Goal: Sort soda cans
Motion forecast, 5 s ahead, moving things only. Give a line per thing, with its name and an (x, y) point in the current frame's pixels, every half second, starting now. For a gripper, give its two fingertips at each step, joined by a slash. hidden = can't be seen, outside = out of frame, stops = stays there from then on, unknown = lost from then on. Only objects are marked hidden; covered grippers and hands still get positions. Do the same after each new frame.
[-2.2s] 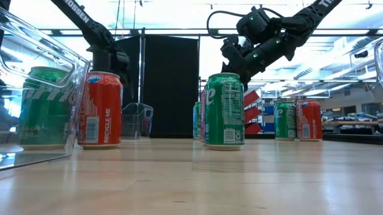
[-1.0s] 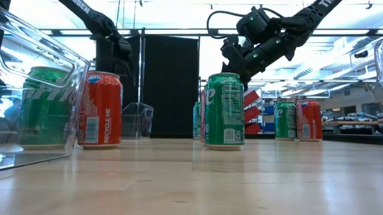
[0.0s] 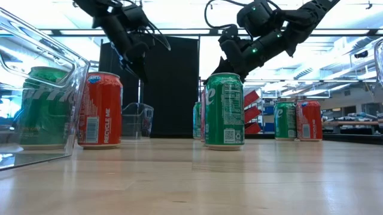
orange Fanta can: (101, 110) (101, 110) (101, 110) (101, 110) (101, 110) (101, 110) (101, 110) (104, 111) (108, 95) (114, 74) (104, 73)
robot's left gripper: (149, 82)/(149, 82) (135, 53)/(135, 53) (120, 48)/(118, 32) (107, 62)/(98, 30) (108, 67)/(102, 45) (108, 78)/(101, 62) (109, 92)/(102, 81) (112, 95)/(106, 87) (105, 98)/(98, 91) (123, 58)/(125, 51) (103, 60)/(110, 60)
robot's right gripper: (204, 84)/(205, 86) (200, 76)/(201, 78) (200, 74)/(201, 77) (200, 75)/(201, 78) (200, 75)/(201, 78) (200, 75)/(202, 78) (201, 76)/(202, 78) stops

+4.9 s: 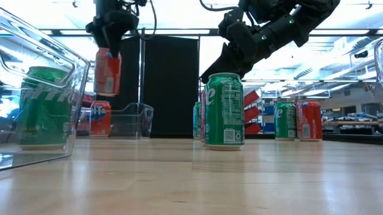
orange Fanta can: (108, 72) (94, 91) (88, 106) (86, 116) stops
robot's left gripper: (107, 58)/(114, 57) (90, 75)/(98, 76) (86, 99)/(96, 101) (83, 102)/(93, 105) (83, 101)/(91, 105) (97, 82)/(104, 85) (91, 62)/(88, 58) (68, 44)/(60, 34) (82, 68)/(71, 57) (65, 72)/(51, 61) (50, 94)/(29, 88)

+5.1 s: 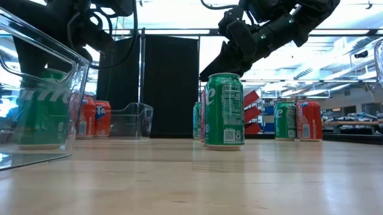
green Sprite can: (42, 109) (72, 52) (38, 13) hidden hidden hidden hidden hidden hidden hidden hidden
robot's left gripper: (52, 93)/(31, 88) (76, 43)/(55, 28) outside outside outside outside outside outside (98, 36)/(91, 34) (129, 26)/(129, 26) (120, 26)/(120, 26)
robot's right gripper: (201, 76)/(202, 78) (201, 76)/(202, 78) (202, 78)/(203, 80) (202, 78)/(203, 80) (201, 77)/(202, 80) (199, 74)/(201, 76) (197, 70)/(199, 74) (196, 67)/(198, 72) (208, 60)/(211, 69) (209, 71)/(215, 79) (208, 82)/(215, 90)

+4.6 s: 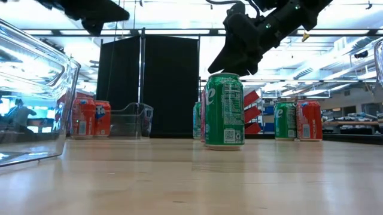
orange Fanta can: (84, 118) (84, 118) (84, 118) (84, 118) (84, 118) (84, 118) (98, 117) (114, 117) (124, 116) stops
orange Fanta can: (100, 119) (100, 119) (100, 119) (100, 119) (100, 119) (100, 119) (117, 118) (131, 118) (135, 118) (136, 118) (139, 118)
orange Fanta can: (214, 115) (214, 115) hidden hidden (163, 65) (139, 82) (146, 98) (154, 106) (154, 115) (158, 116) (161, 116)
green Sprite can: (224, 112) (224, 112) (216, 112) (212, 112) stops
clear plastic bin: (113, 121) (113, 121) (113, 121) (113, 121) (113, 121) (113, 121) (127, 120) (141, 120) (149, 119) stops
robot's left gripper: (129, 15)/(129, 15) (121, 30)/(121, 30) (124, 36)/(124, 36) (124, 36)/(124, 36) (118, 30)/(118, 30) (107, 15)/(107, 15) (106, 18)/(106, 18) (106, 18)/(106, 18) (106, 20)/(106, 20) (105, 23)/(105, 23) (105, 24)/(105, 24)
robot's right gripper: (209, 71)/(216, 80) (205, 86)/(213, 94) (205, 90)/(212, 95) (190, 66)/(197, 73) (156, 33)/(164, 41) (126, 51)/(136, 56) (136, 74)/(145, 78) (133, 71)/(142, 76) (141, 94)/(152, 96) (145, 96)/(156, 97) (150, 97)/(161, 98)

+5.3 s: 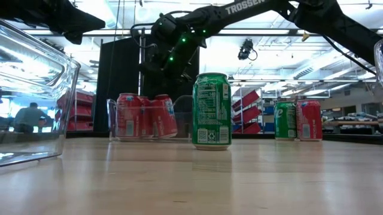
orange Fanta can: (309, 121) (309, 121) (309, 121) (309, 121) (309, 121) (308, 120) (307, 120) (292, 104) (251, 68) (177, 62) (163, 99)
robot's right gripper: (151, 97)/(162, 98) (152, 99)/(167, 99) (173, 57)/(181, 59) (252, 48)/(253, 48) (295, 80)/(299, 80) (297, 94)/(309, 90) (297, 108)/(310, 104) (298, 105)/(306, 104) (249, 50)/(255, 57) (177, 46)/(184, 52) (162, 82)/(170, 84)

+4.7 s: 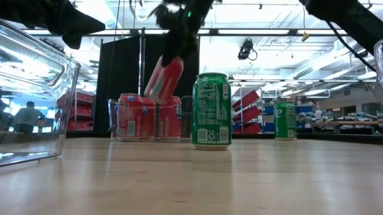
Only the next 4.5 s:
orange Fanta can: (130, 117) (130, 117) (130, 117) (130, 117) (130, 117) (130, 117) (112, 117) (102, 117) (102, 117) (95, 117)
orange Fanta can: (170, 118) (170, 118) (170, 118) (169, 118) (169, 118) (169, 118) (152, 118) (142, 118) (142, 118) (134, 119)
orange Fanta can: (164, 79) (163, 112) (159, 115) (154, 116) (152, 116) (152, 116) (134, 117) (123, 117) (123, 117) (117, 117)
clear plastic bin: (157, 119) (157, 119) (157, 119) (157, 119) (157, 119) (157, 119) (139, 119) (129, 119) (129, 119) (121, 120)
robot's left gripper: (105, 27)/(105, 27) (106, 32)/(106, 32) (107, 33)/(107, 33) (107, 33)/(107, 33) (107, 33)/(107, 33) (105, 33)/(105, 33) (108, 41)/(108, 41) (138, 48)/(138, 48) (181, 81)/(181, 81) (175, 107)/(175, 107)
robot's right gripper: (165, 63)/(172, 67) (161, 95)/(169, 96) (158, 99)/(167, 99) (154, 97)/(164, 96) (193, 69)/(193, 69) (213, 105)/(213, 105) (180, 106)/(180, 106) (191, 63)/(192, 63) (215, 72)/(215, 72) (226, 75)/(226, 75)

